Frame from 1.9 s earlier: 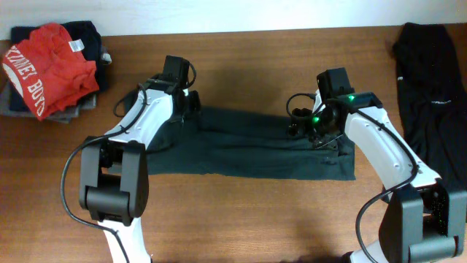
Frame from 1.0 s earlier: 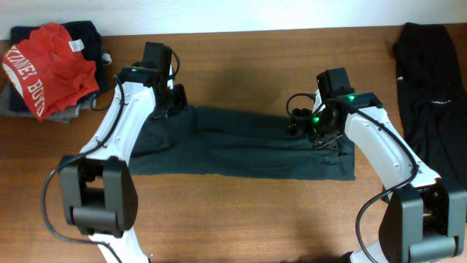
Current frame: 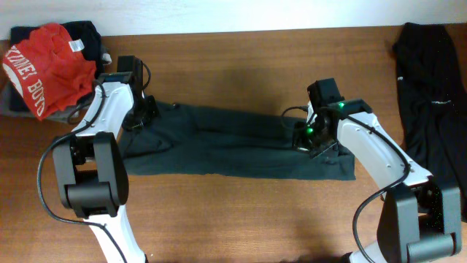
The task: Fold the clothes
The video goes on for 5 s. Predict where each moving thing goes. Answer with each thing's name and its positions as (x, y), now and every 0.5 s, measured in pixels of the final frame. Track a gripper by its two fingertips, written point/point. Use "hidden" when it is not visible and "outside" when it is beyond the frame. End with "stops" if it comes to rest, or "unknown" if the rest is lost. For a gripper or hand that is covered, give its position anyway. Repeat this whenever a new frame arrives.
dark green shirt: (233, 143) (233, 143) (234, 143) (236, 143) (237, 143) (237, 142) (233, 142) (216, 138) stops
robot's left gripper: (146, 122)/(146, 122) (146, 120)/(146, 120) (128, 121)/(128, 121) (121, 123)/(121, 123) (166, 115)/(166, 115) (194, 134)/(194, 134) (189, 133)/(189, 133) (150, 130)/(150, 130) stops
robot's right gripper: (298, 148)/(299, 148) (306, 158)/(306, 158) (332, 158)/(332, 159) (333, 156)/(335, 156) (332, 155)/(336, 157) (331, 154)/(335, 156) (331, 153)/(335, 155) (329, 144)/(334, 146) (317, 117)/(318, 117) (279, 139)/(279, 139) (289, 141)/(290, 141)

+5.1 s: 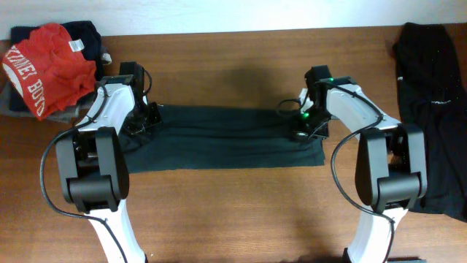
dark green shirt: (216, 138) (216, 138) (216, 138) (216, 138) (216, 138) (216, 138) (216, 138) (217, 139) (226, 140) (228, 141) (221, 141)
robot's left gripper: (150, 130)/(150, 130) (150, 130)/(150, 130) (143, 128)/(153, 124) (127, 121)/(158, 109) stops
robot's right gripper: (296, 138)/(298, 139) (325, 129)/(325, 129) (320, 105)/(351, 113) (331, 114)/(362, 120) (312, 134)/(334, 140) (303, 137)/(321, 143) (299, 141)/(310, 144) (306, 143)/(306, 143) (340, 148)/(341, 148) (341, 141)/(341, 141) (306, 144)/(307, 144)

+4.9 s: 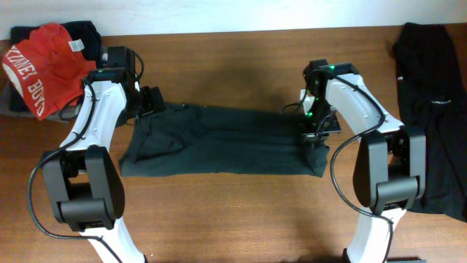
robot's right gripper: (310, 143)/(310, 143) (296, 144)/(297, 144) (272, 138)/(291, 139) (283, 130)/(289, 131) (274, 149)/(274, 149) (258, 133)/(259, 133) (285, 110)/(287, 111) (276, 126)/(278, 127) (287, 115)/(288, 116) (277, 145)/(278, 145) (277, 168)/(278, 169)

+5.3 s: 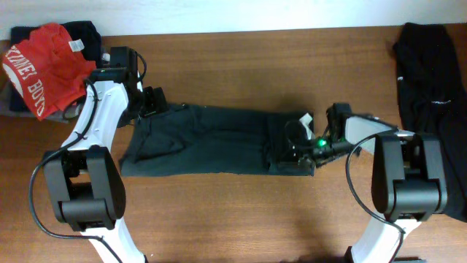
dark green shirt: (217, 141) (217, 141) (217, 141) (217, 141) (217, 141) (233, 141) (249, 142) (246, 142) (240, 142) stops
robot's right gripper: (278, 158)/(280, 159) (310, 128)/(334, 135) (304, 140)/(326, 148) (297, 143)/(311, 150) (303, 150)/(304, 151) (322, 151)/(322, 151) (345, 144)/(346, 144) (317, 145)/(317, 145) (299, 143)/(301, 143) (279, 143)/(293, 142) (266, 135)/(274, 135)

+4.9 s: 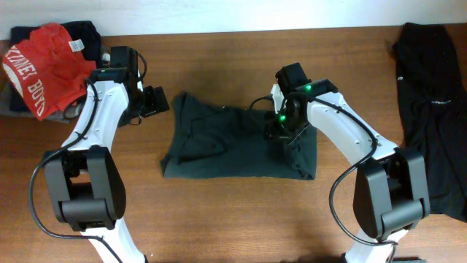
robot's right gripper: (265, 137)/(275, 136) (315, 100)/(315, 100) (313, 115)/(313, 115) (285, 116)/(285, 116) (288, 118)/(288, 118) (295, 130)/(297, 130) (281, 160)/(282, 162) (282, 153)/(283, 154) (280, 145)/(282, 147) (267, 168)/(268, 168) (269, 124)/(270, 124)

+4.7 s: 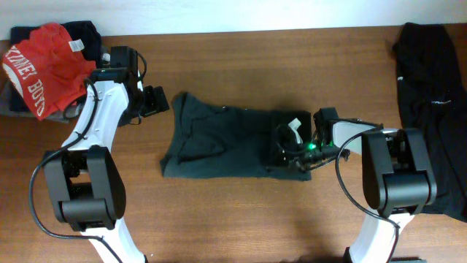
robot's right gripper: (267, 164)/(267, 164) (275, 110)/(276, 111) (274, 123)/(275, 124) (274, 126)/(274, 126) (273, 131)/(275, 132) (270, 156)/(272, 158) (272, 143)/(274, 145) (271, 173)/(274, 176) (274, 154)/(276, 155) (282, 115)/(284, 116) (277, 125)/(279, 126)

